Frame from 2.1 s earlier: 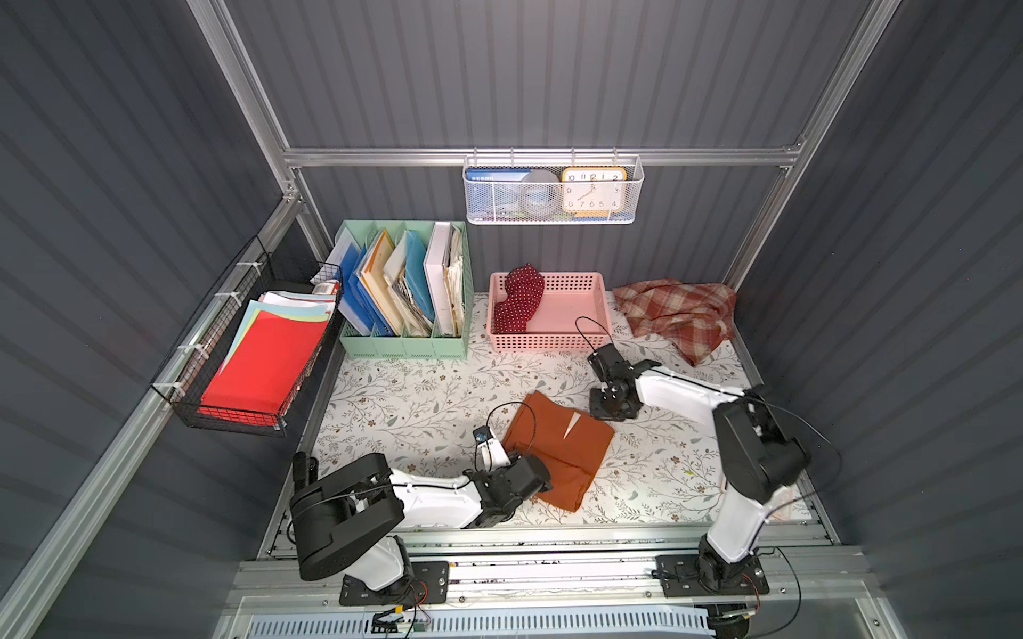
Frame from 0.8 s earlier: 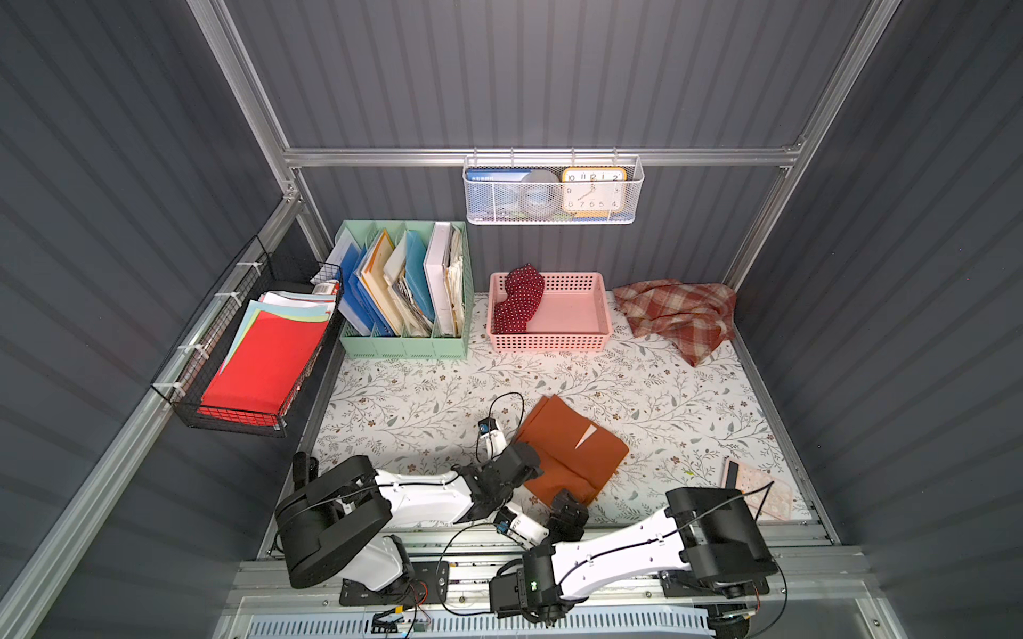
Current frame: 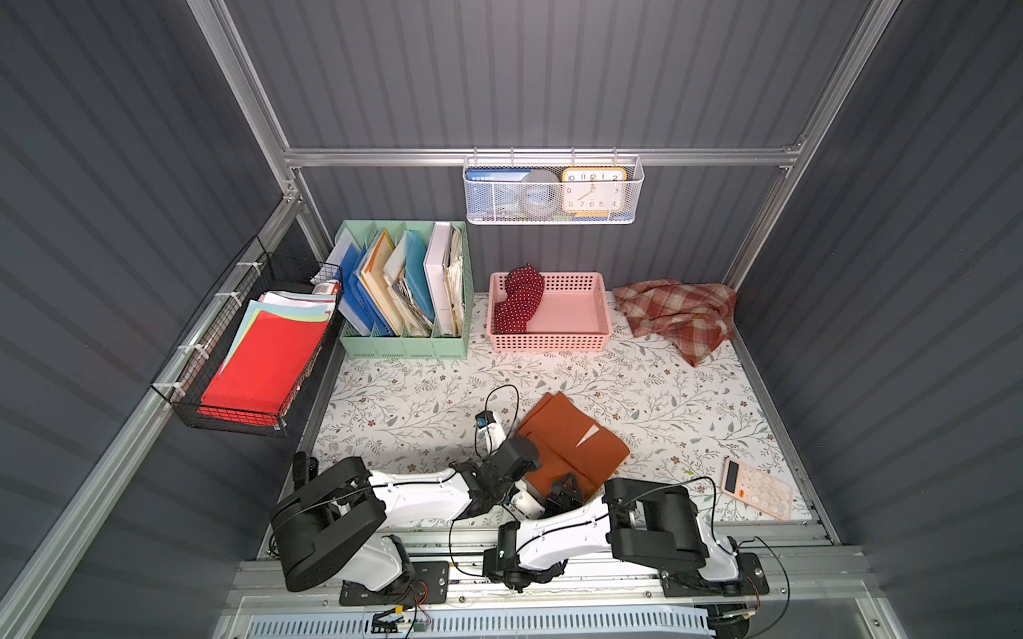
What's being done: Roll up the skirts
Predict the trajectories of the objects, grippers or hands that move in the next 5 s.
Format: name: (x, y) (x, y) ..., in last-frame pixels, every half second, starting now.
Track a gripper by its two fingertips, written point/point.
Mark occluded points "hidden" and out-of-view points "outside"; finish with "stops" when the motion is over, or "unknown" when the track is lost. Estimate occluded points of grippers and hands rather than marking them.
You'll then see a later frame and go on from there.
robot's left gripper: (526, 443)/(526, 443) (524, 438)/(524, 438) (515, 444)/(521, 439) (485, 460)/(516, 438) (465, 463)/(496, 440) (471, 464)/(502, 442) (488, 455)/(520, 436) (527, 430)/(559, 419) (544, 434)/(572, 429) (553, 422)/(567, 419) (557, 419)/(557, 419)
robot's right gripper: (560, 499)/(572, 474) (565, 489)/(573, 475) (568, 485)/(570, 482) (578, 480)/(580, 476) (565, 497)/(569, 494) (566, 492)/(569, 491) (569, 482)/(571, 484) (577, 479)/(579, 481) stops

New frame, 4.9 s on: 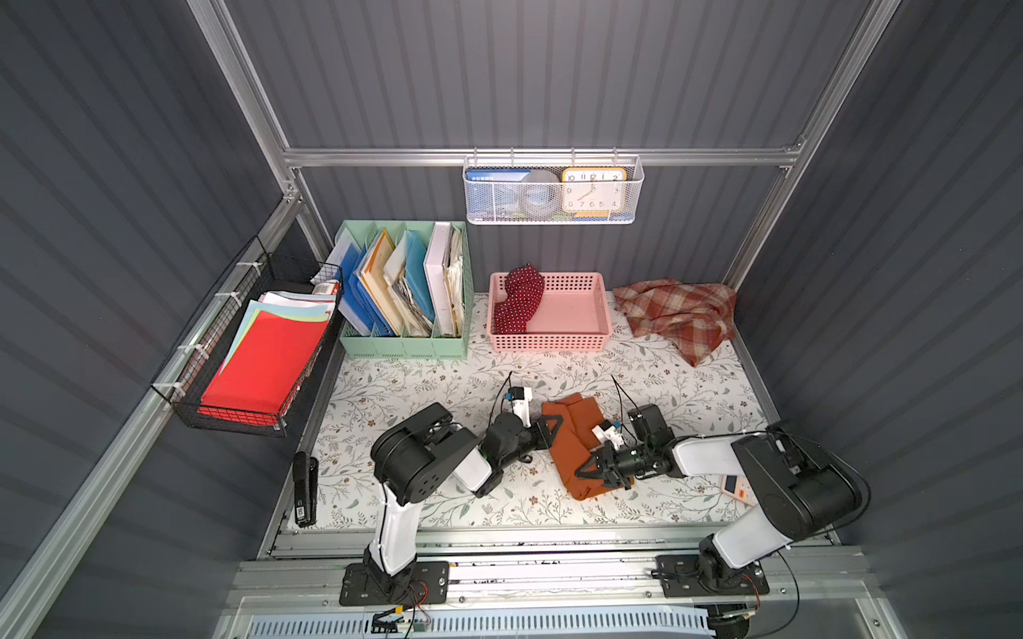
rust orange skirt: (583, 446) (565, 455) (551, 462) (550, 463) (545, 458) (551, 453) (553, 451) (554, 450) (553, 447) stops
robot's left gripper: (561, 419)/(561, 418) (535, 434)/(535, 434) (522, 452)/(523, 452) (518, 454)/(518, 454) (515, 451)/(515, 450) (521, 445)/(521, 445) (523, 443)/(523, 443) (523, 444)/(523, 444) (523, 438)/(523, 438) stops
robot's right gripper: (578, 476)/(581, 479) (570, 482)/(580, 484) (572, 482)/(592, 480) (613, 480)/(616, 480) (592, 457)/(593, 457) (588, 488)/(614, 470) (558, 519)/(576, 481) (553, 502)/(560, 469) (557, 486)/(563, 458) (554, 480)/(561, 456) (552, 489)/(562, 457)

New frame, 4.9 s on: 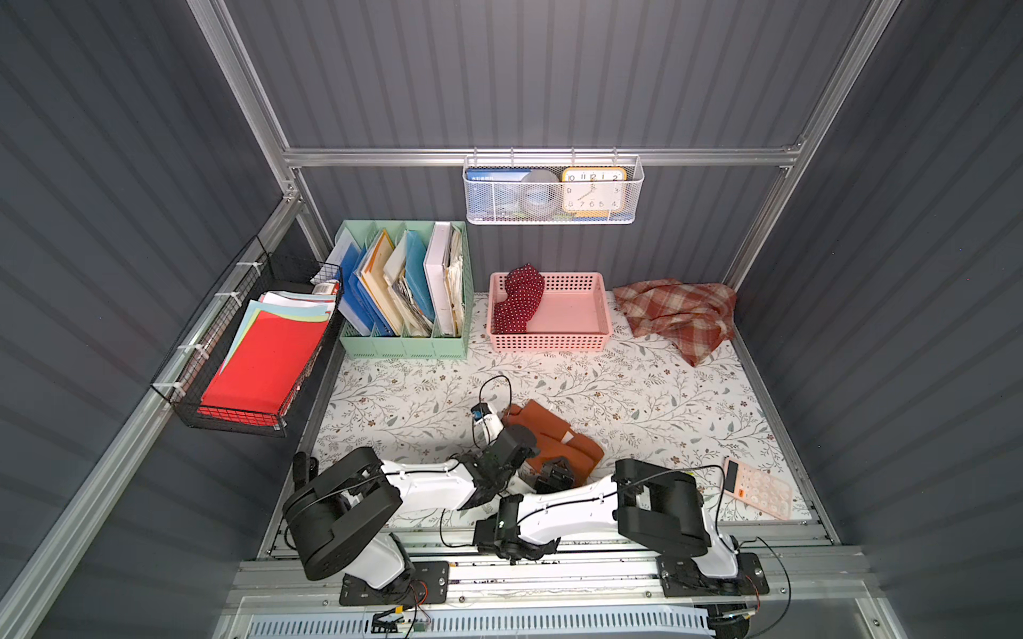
rust orange skirt: (550, 444) (542, 441) (545, 443) (544, 441) (543, 439) (550, 434) (584, 422) (583, 437) (554, 457) stops
robot's left gripper: (524, 432)/(524, 432) (515, 428)/(515, 428) (520, 430)/(520, 430) (525, 425)/(525, 425) (519, 425)/(519, 425) (516, 427)/(516, 427) (493, 457)/(516, 439) (460, 459)/(485, 439) (460, 458)/(484, 439) (464, 452)/(487, 433) (499, 454)/(525, 438)
robot's right gripper: (554, 490)/(565, 457) (548, 483)/(560, 454) (552, 480)/(565, 452) (562, 468)/(574, 443) (560, 462)/(568, 446) (559, 459)/(561, 454) (599, 461)/(602, 456) (590, 473)/(595, 468) (554, 500)/(559, 497) (562, 486)/(565, 487) (565, 490)/(569, 492)

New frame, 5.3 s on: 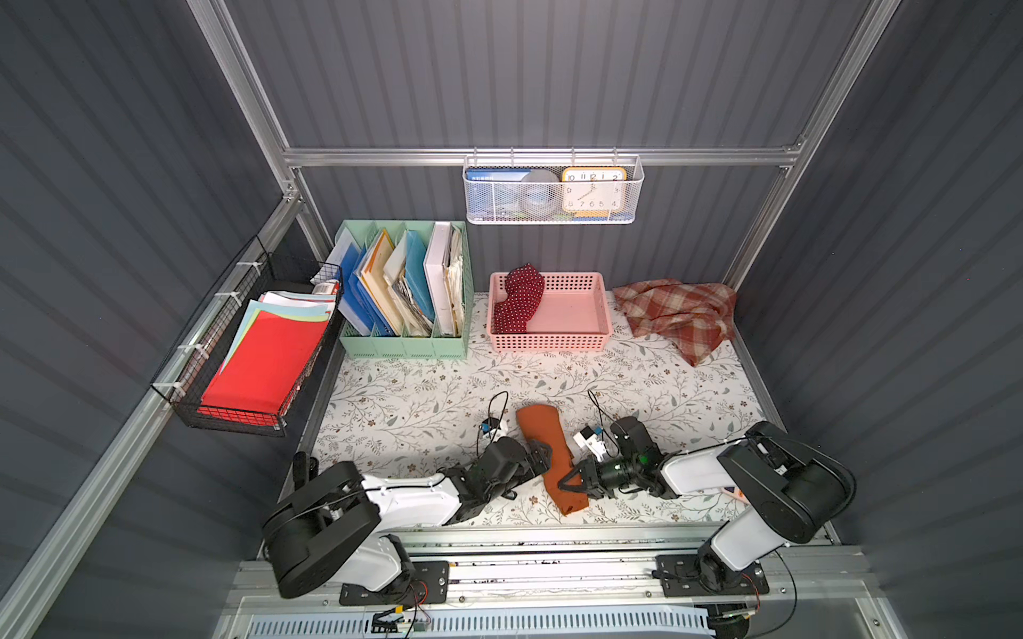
rust orange skirt: (553, 457) (556, 457) (561, 457) (551, 438) (575, 383) (593, 331) (569, 299) (556, 304) (545, 313) stops
robot's left gripper: (522, 464)/(551, 448) (551, 455)/(570, 445) (569, 458)/(569, 458) (553, 434)/(555, 433) (581, 380)/(583, 380) (617, 311)/(618, 312) (571, 292)/(572, 293) (560, 313)/(561, 314) (544, 324)/(548, 324) (531, 326)/(549, 325) (518, 315)/(547, 315)
robot's right gripper: (562, 489)/(565, 491) (565, 488)/(567, 490) (566, 487)/(568, 489) (583, 466)/(601, 474) (626, 461)/(655, 470) (634, 454)/(664, 464) (633, 447)/(663, 458) (627, 443)/(656, 454) stops

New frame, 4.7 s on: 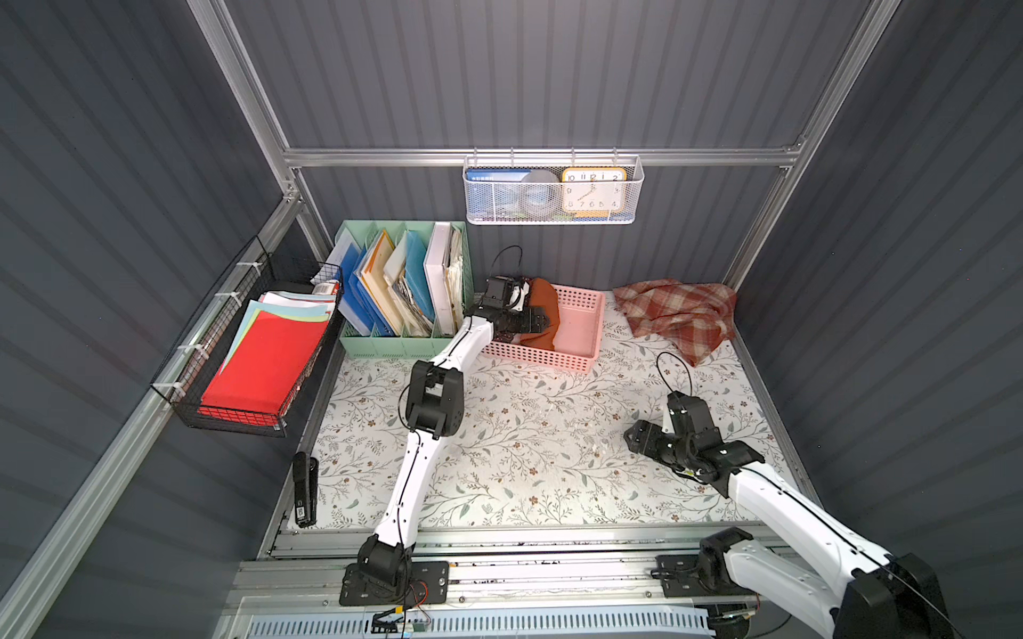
red plaid skirt: (679, 315) (679, 315) (679, 315) (679, 315) (674, 321) (664, 367) (650, 430) (625, 460) stops
robot's left gripper: (526, 322)/(549, 321) (504, 308)/(536, 308) (502, 347)/(537, 344) (487, 376)/(522, 371) (492, 373)/(526, 368) (492, 372)/(526, 367) (484, 379)/(518, 373) (488, 386)/(519, 379) (493, 366)/(493, 366) (516, 347)/(516, 347) (525, 361)/(547, 357)
robot's right gripper: (625, 435)/(653, 445) (631, 435)/(659, 446) (653, 355)/(683, 368) (656, 322)/(679, 331) (655, 337)/(656, 338) (639, 351)/(641, 352) (587, 445)/(589, 445) (572, 435)/(597, 429) (587, 350)/(599, 351) (584, 321)/(599, 324) (623, 339)/(647, 343)

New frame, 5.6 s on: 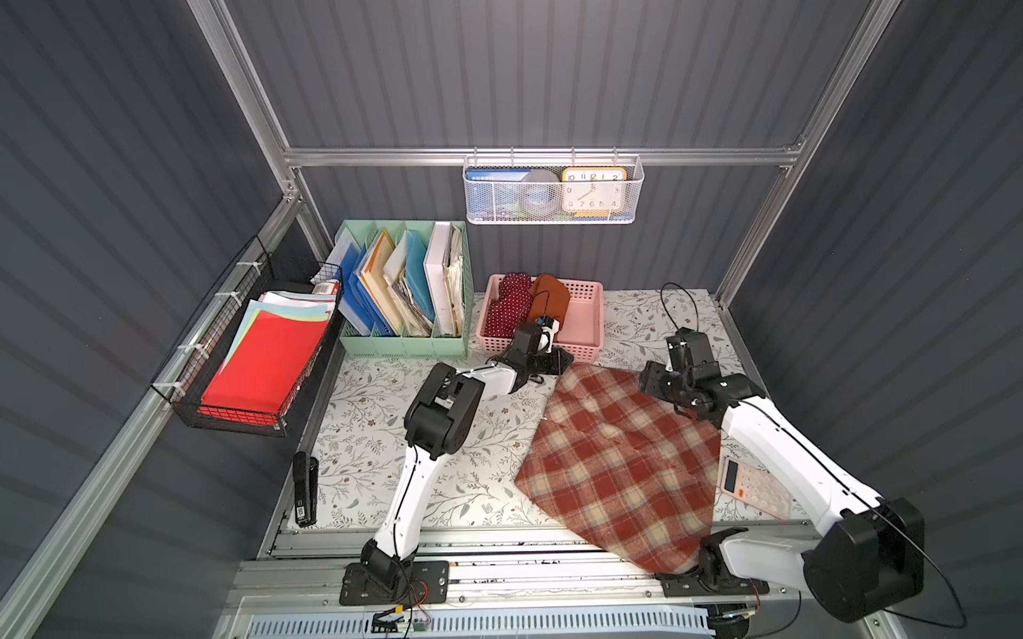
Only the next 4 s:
red plaid skirt: (625, 460) (625, 460) (625, 460) (617, 463) (589, 455) (550, 439) stops
robot's left gripper: (571, 357)/(574, 358) (561, 351)/(581, 354) (555, 369)/(574, 371) (562, 386)/(562, 386) (481, 364)/(481, 364) (448, 374)/(481, 365) (435, 450)/(462, 436) (444, 475)/(456, 469) (453, 476)/(453, 476)
robot's right gripper: (640, 377)/(665, 383) (644, 399)/(669, 405) (641, 402)/(666, 408) (640, 405)/(665, 411) (627, 408)/(650, 413) (614, 416)/(638, 419) (635, 501)/(662, 507) (634, 533)/(663, 538) (633, 542)/(662, 547)

